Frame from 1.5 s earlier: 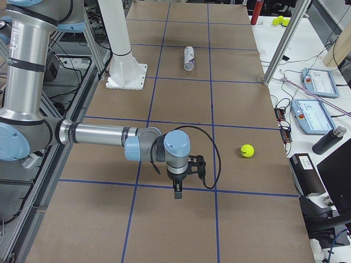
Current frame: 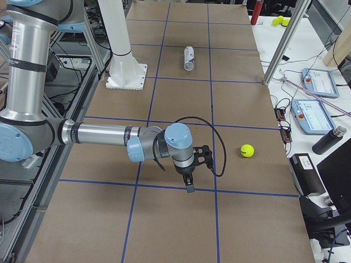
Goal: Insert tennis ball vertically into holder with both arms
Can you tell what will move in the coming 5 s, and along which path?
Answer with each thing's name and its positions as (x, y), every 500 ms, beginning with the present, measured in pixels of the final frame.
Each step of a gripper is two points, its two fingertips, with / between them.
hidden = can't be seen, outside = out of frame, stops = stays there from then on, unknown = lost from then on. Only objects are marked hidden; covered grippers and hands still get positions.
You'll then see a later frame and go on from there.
robot's left gripper: outside outside (223, 3)/(214, 6) (219, 18)/(208, 19) (212, 31)/(200, 31) (205, 44)/(193, 44) (203, 51)/(191, 51) (199, 58)/(187, 58) (198, 61)/(187, 61) (198, 64)/(187, 64) (198, 66)/(186, 66)

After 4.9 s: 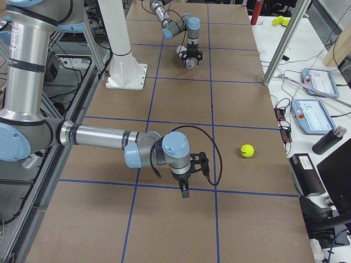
robot's left gripper: (198, 66)/(186, 65) (198, 66)/(186, 66) (196, 62)/(185, 64) (195, 56)/(185, 59) (194, 56)/(185, 59) (194, 60)/(185, 63) (195, 63)/(186, 66) (193, 64)/(184, 68) (192, 65)/(184, 67) (192, 60)/(184, 62) (193, 55)/(182, 55)

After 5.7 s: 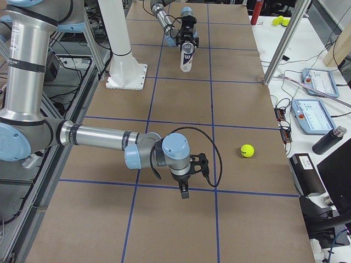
clear tennis ball can: (187, 58) (192, 60) (190, 62) (187, 64) (185, 66) (184, 67) (184, 67) (183, 67) stops

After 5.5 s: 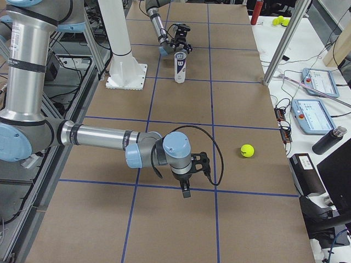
robot's left gripper: (189, 53)/(176, 50) (194, 47)/(181, 46) (193, 47)/(181, 45) (189, 50)/(177, 47) (191, 51)/(178, 49) (192, 53)/(179, 52) (188, 57)/(176, 57) (184, 61)/(172, 61) stops

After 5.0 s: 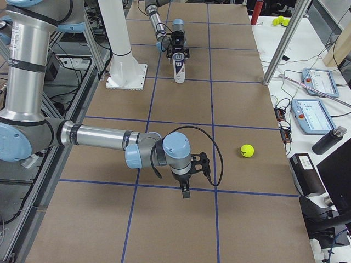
yellow tennis ball: hidden hidden hidden hidden (180, 146) (180, 146) (180, 146) (180, 146) (180, 146) (186, 130) (192, 114)
robot's right gripper: (184, 174)/(187, 193) (184, 166)/(187, 185) (188, 152)/(187, 171) (191, 133)/(187, 149) (189, 131)/(187, 145) (188, 134)/(186, 148) (184, 135)/(183, 148) (182, 139)/(181, 152) (181, 142)/(180, 151) (184, 134)/(184, 144) (194, 110)/(193, 119)

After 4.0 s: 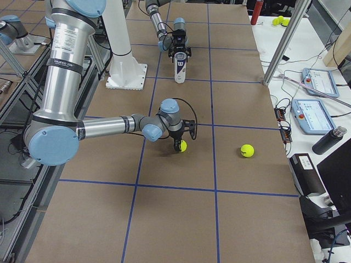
yellow tennis ball: (180, 146) (186, 129) (192, 113) (192, 89) (190, 62) (187, 51) (183, 53) (180, 57) (179, 68) (179, 75) hidden
robot's right gripper: (181, 142)/(180, 151) (184, 134)/(184, 143) (194, 108)/(193, 118) (200, 67)/(197, 76) (196, 50)/(192, 59) (188, 45)/(184, 54) (184, 45)/(180, 53) (185, 43)/(180, 54) (185, 43)/(180, 54) (192, 51)/(187, 62) (204, 65)/(201, 76)

